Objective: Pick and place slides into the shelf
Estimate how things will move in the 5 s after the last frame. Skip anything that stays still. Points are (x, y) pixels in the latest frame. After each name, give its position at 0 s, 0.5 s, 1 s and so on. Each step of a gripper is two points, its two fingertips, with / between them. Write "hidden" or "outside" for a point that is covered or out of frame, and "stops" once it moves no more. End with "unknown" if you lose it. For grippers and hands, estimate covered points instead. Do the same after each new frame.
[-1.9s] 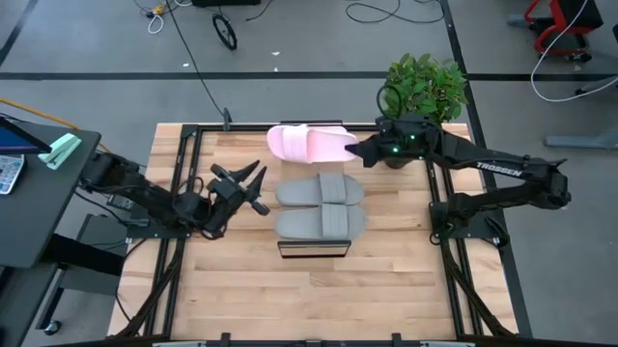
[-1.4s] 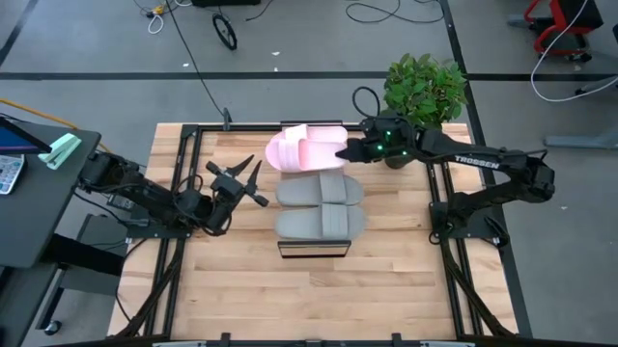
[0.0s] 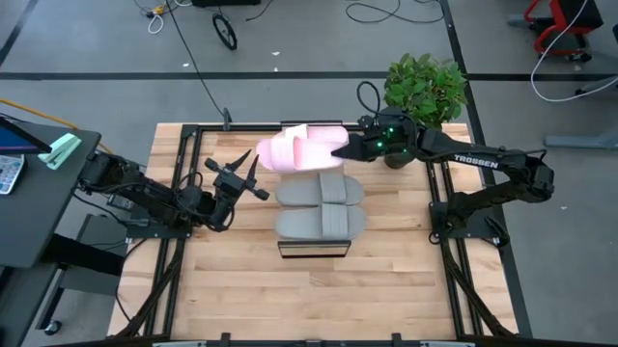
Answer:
pink slide: (301, 153) (307, 158) (310, 148) (308, 152) (306, 156) (305, 160) (307, 160) (311, 160) (313, 161) (317, 161) (322, 161)
pink slide: (309, 139) (309, 139) (309, 137) (310, 136) (311, 135) (313, 134) (315, 135) (319, 135) (320, 135) (324, 135) (329, 135)
gray slide: (320, 190) (320, 190) (320, 190) (320, 190) (320, 189) (320, 189) (321, 190) (325, 191) (326, 191) (329, 192) (333, 192)
robot's right gripper: (331, 153)/(332, 153) (336, 156)/(338, 157) (338, 150)/(340, 150) (339, 147)/(340, 147) (334, 157)/(335, 157) (335, 160)/(337, 160) (339, 162)/(341, 162) (343, 158)/(345, 158) (346, 162)/(349, 162) (346, 164)/(352, 163) (353, 164)/(360, 162)

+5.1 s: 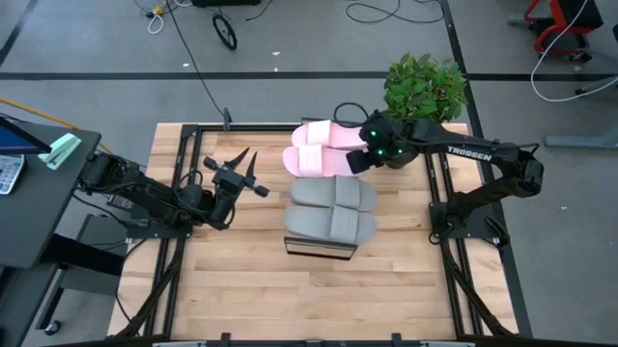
robot's left gripper: (249, 148)/(256, 152) (249, 148)/(256, 152) (248, 148)/(255, 152) (248, 141)/(255, 145) (276, 149)/(278, 151) (289, 165)/(289, 166) (269, 174)/(269, 175) (250, 173)/(250, 174) (247, 178)/(247, 179) stops
robot's right gripper: (355, 165)/(361, 163) (353, 168)/(363, 164) (363, 162)/(376, 156) (363, 177)/(373, 169) (369, 182)/(369, 182) (383, 176)/(384, 176) (393, 181)/(393, 181) (401, 185)/(401, 185) (404, 192)/(404, 192) stops

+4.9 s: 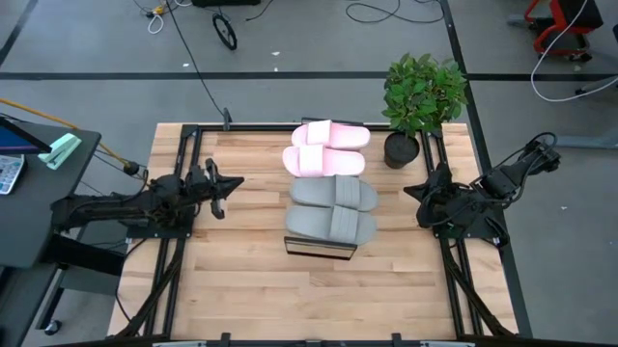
robot's left gripper: (244, 179)/(244, 179) (245, 184)/(245, 184) (246, 188)/(246, 188) (246, 187)/(246, 187) (246, 187)/(246, 187) (246, 187)/(246, 187) (246, 187)/(246, 188) (247, 189)/(247, 189) (246, 196)/(246, 196) (243, 196)/(243, 196) (240, 199)/(240, 199)
robot's right gripper: (403, 191)/(403, 191) (403, 192)/(403, 192) (397, 202)/(397, 202) (391, 209)/(391, 209) (384, 198)/(384, 198) (384, 193)/(384, 193) (380, 196)/(380, 196) stops

